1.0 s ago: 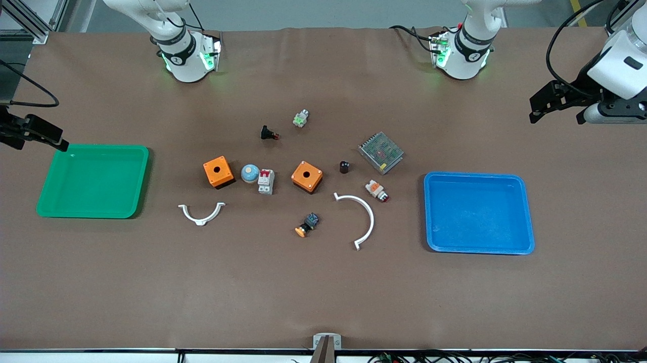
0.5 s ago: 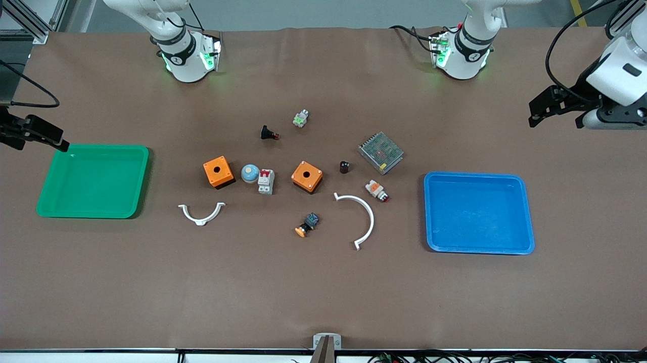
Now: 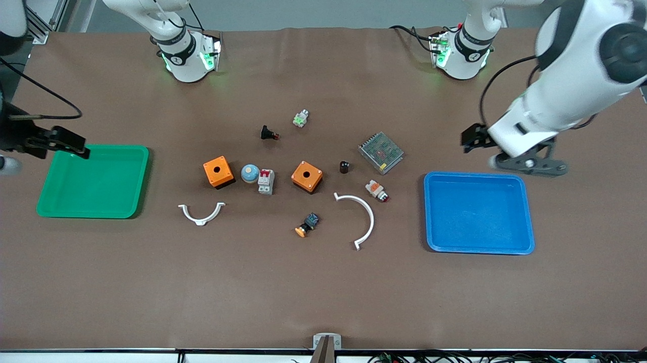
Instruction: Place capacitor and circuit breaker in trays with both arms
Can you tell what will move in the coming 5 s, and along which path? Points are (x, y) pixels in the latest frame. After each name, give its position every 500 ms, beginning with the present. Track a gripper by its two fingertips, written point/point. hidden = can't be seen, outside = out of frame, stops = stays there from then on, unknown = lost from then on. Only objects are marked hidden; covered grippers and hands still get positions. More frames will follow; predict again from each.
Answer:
small black capacitor: (345, 166) (345, 166) hidden hidden hidden hidden hidden hidden (454, 196) (464, 201) (475, 207)
white and red circuit breaker: (266, 181) (266, 181) (266, 181) (266, 181) (266, 181) (266, 181) (266, 181) (266, 181) (266, 181) (229, 175) (187, 168)
robot's left gripper: (468, 149)/(507, 154) (409, 160)/(443, 164) (355, 161)/(383, 161) (335, 163)/(356, 161) (336, 164)/(352, 162) (337, 166)/(347, 165) (343, 173)/(353, 172) (397, 191)/(407, 189) (447, 198)/(458, 196) (471, 200)/(482, 198) (476, 207)/(486, 205)
robot's right gripper: (46, 155)/(86, 155) (131, 171)/(168, 172) (216, 167)/(250, 167) (245, 176)/(274, 176) (243, 177)/(271, 178) (245, 181)/(271, 183) (250, 182)/(276, 183) (253, 182)/(274, 183) (258, 181)/(269, 182) (246, 175)/(258, 176) (184, 170)/(197, 171)

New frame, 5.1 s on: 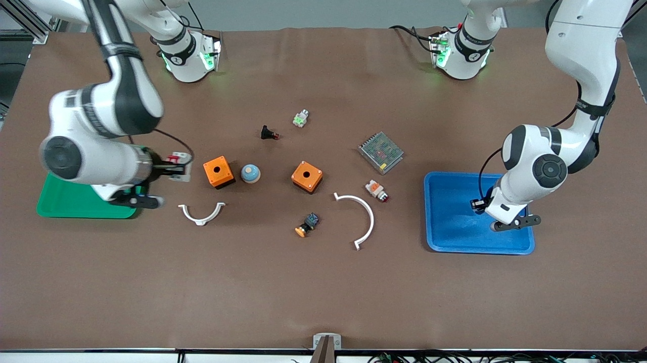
white and red circuit breaker: (179, 166) (140, 174) (101, 181) (80, 187) (90, 186) stops
robot's left gripper: (477, 209)/(487, 207) (473, 211)/(484, 209) (475, 218)/(500, 214) (512, 198)/(552, 196) (536, 161)/(582, 160) (533, 139)/(577, 138) (535, 132)/(579, 131) (532, 132)/(576, 131) stops
robot's right gripper: (169, 169)/(182, 170) (83, 172)/(96, 172) (70, 179)/(82, 179) (66, 191)/(77, 191) (78, 186)/(89, 187) (82, 186)/(93, 186) (68, 181)/(95, 180) (77, 160)/(111, 162) (44, 144)/(83, 146) (22, 144)/(64, 147) (19, 146)/(61, 149)

